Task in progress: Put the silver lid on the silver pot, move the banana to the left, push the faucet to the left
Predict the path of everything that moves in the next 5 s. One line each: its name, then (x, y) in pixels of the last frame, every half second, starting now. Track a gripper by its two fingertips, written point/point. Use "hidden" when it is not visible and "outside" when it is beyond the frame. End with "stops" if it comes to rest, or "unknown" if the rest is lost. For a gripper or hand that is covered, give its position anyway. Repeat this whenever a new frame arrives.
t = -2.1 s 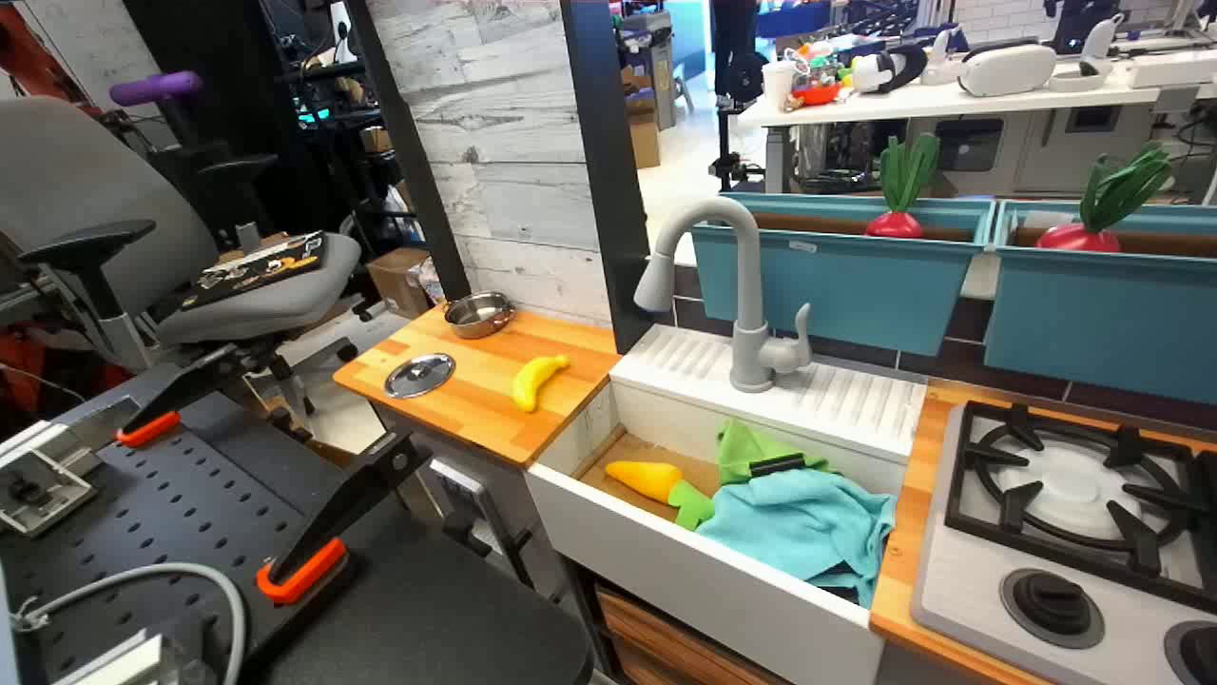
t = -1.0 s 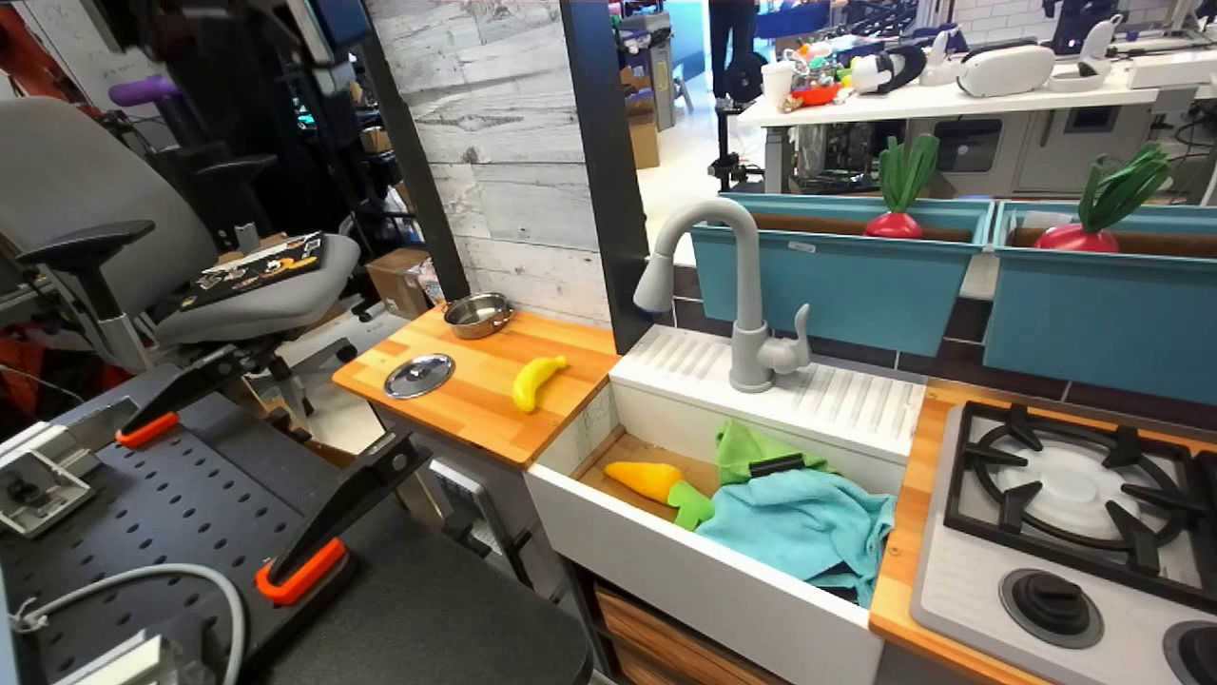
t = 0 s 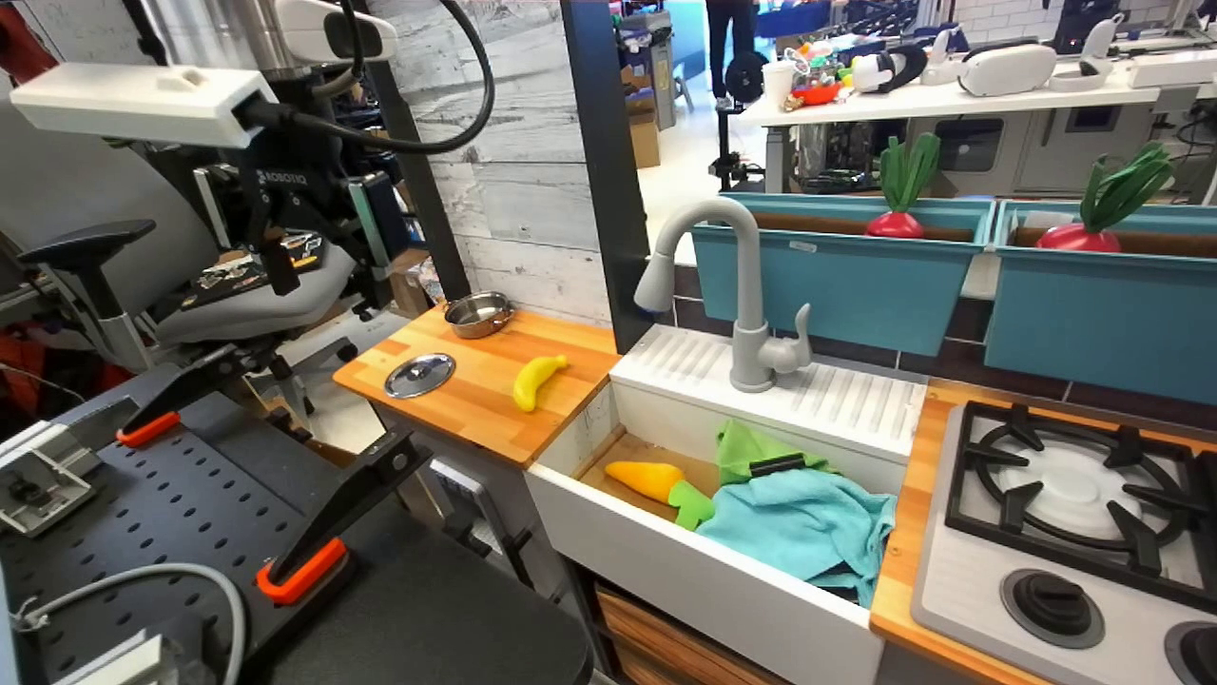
silver lid: (418, 375) (418, 375) (418, 375) (418, 375) (418, 375) (417, 373) (420, 350) (424, 325) (428, 301) (446, 284) (457, 293)
gripper: (380, 304)/(293, 292) (377, 316)/(298, 300) (409, 325)/(345, 310) (422, 357)/(365, 344) (428, 364)/(375, 353) (426, 365)/(402, 360) (425, 361)/(414, 358) (423, 335)/(412, 333) (434, 292)/(423, 290) (452, 274)/(441, 272) (463, 286)/(452, 284)

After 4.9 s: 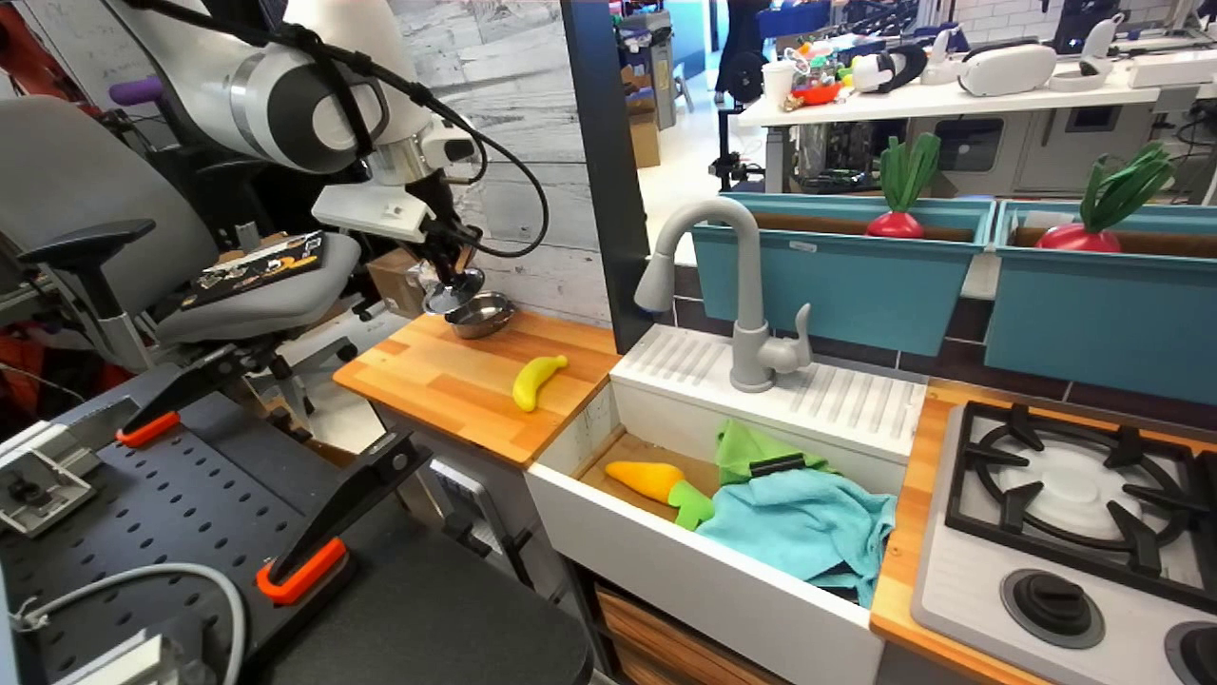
silver lid: (454, 291) (471, 304) (475, 307) stops
gripper: (460, 283)/(450, 281) (475, 295)/(465, 293) (481, 303)/(471, 300) (486, 306)/(460, 299) (491, 300)/(443, 288) (466, 298)/(415, 288) (453, 331)/(396, 319) (505, 338)/(445, 325) (537, 353)/(478, 338) (543, 372)/(501, 359) (540, 374)/(523, 368)

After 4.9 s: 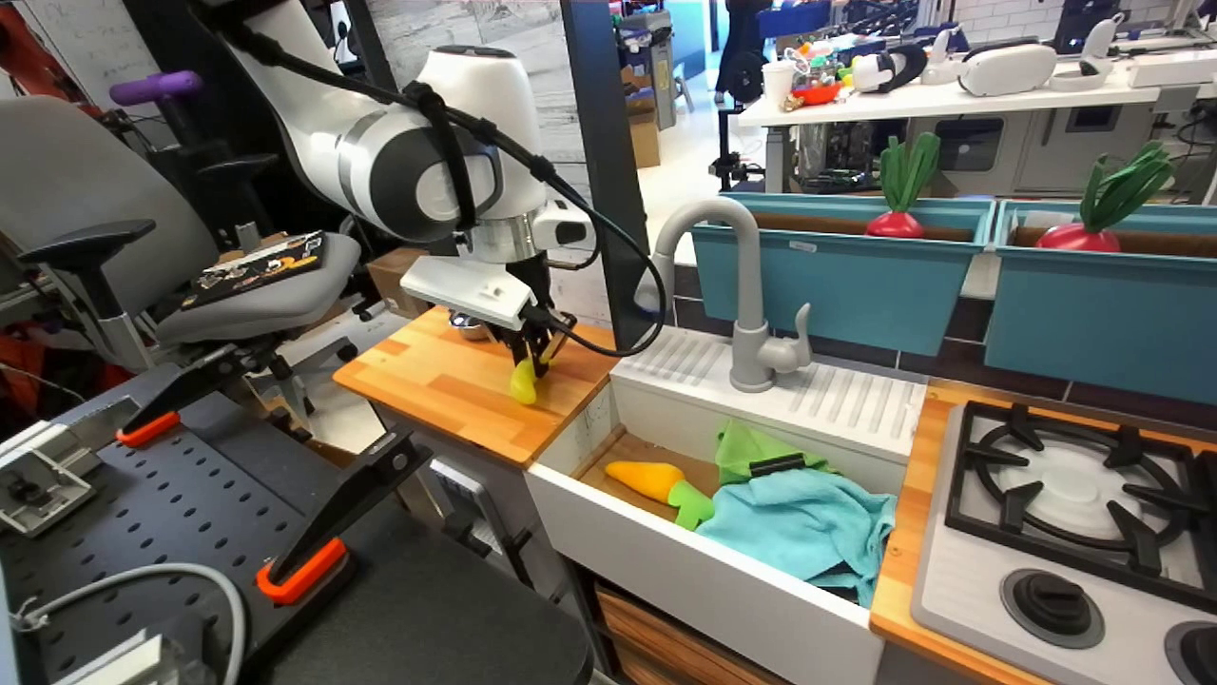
yellow toy banana: (530, 377) (496, 377) (463, 367) (430, 353) (417, 352) (421, 363) stops
gripper: (540, 374)/(523, 369) (518, 374)/(503, 369) (453, 355)/(437, 353) (426, 342)/(410, 341) (428, 355)/(412, 355) (436, 363)/(397, 361) (423, 344)/(364, 341) (423, 303)/(366, 293) (464, 297)/(409, 269) (539, 282)/(479, 244) (606, 246)/(542, 207)

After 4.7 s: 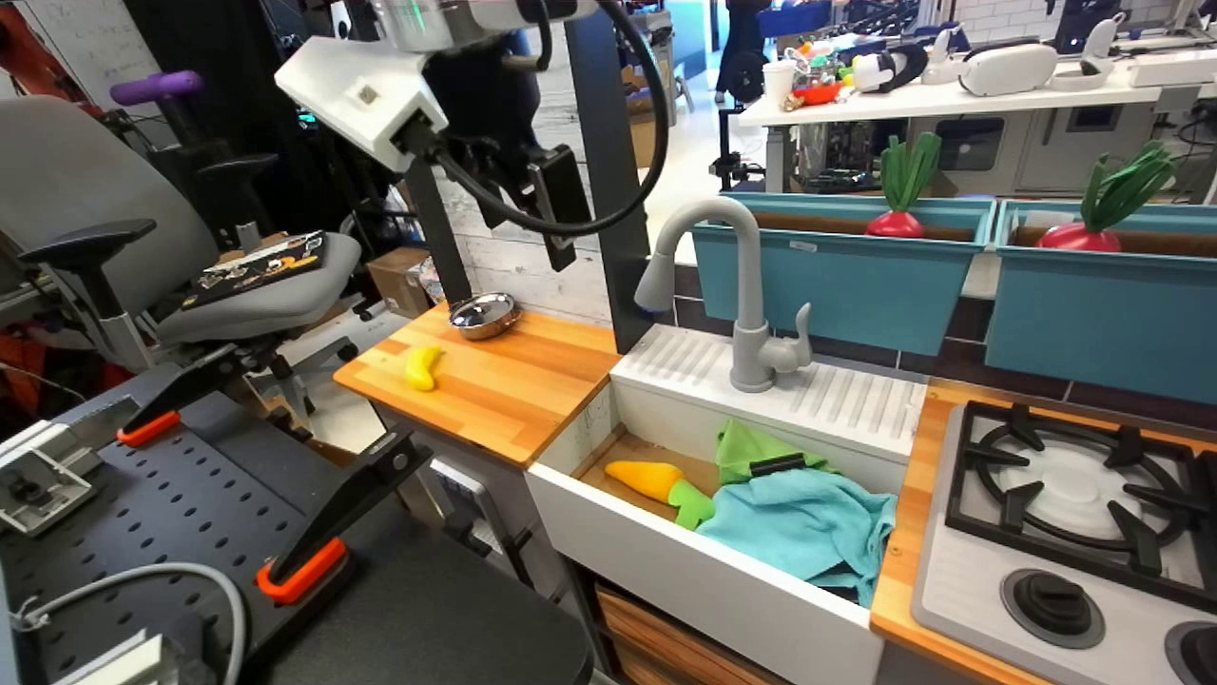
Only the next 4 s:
gripper: (561, 266)/(500, 228) (630, 252)/(565, 211) (672, 289)/(610, 241) (676, 289)/(629, 241) (656, 282)/(640, 262) (654, 275)/(642, 260) (656, 253)/(643, 238) (637, 224)/(625, 211) (632, 261)/(594, 224)

